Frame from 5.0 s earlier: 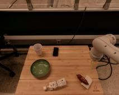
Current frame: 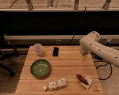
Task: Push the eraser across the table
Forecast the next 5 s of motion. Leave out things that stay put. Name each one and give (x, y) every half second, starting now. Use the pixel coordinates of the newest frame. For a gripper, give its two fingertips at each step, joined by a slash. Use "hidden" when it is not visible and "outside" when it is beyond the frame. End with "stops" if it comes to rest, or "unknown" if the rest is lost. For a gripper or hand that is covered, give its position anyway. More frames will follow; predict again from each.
robot's right gripper: (83, 61)/(79, 49) (81, 60)/(78, 48) (80, 60)/(77, 48) (79, 59)/(75, 47) (78, 59)/(74, 47) (77, 58)/(73, 47) (76, 57)/(73, 47) (74, 55)/(72, 49) (72, 53)/(72, 51) (72, 53)/(71, 51) (71, 53)/(70, 51)

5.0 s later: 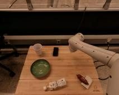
robot's right gripper: (71, 53)/(70, 51) (70, 53)/(69, 51) (69, 52)/(68, 51) (68, 52)/(67, 51) (67, 52)/(66, 51) (66, 52)/(65, 51) (65, 52)/(64, 51) (64, 52)/(63, 51) (64, 52)/(63, 51) (64, 52)/(62, 51) (63, 52)/(61, 51)

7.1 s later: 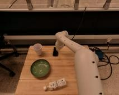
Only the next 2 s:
black eraser: (56, 52) (56, 52) (55, 52) (53, 52) (51, 53)
robot's right gripper: (58, 52)/(57, 51) (58, 52)/(57, 51) (58, 52)/(57, 51) (56, 53)/(54, 52) (53, 53)/(52, 52)

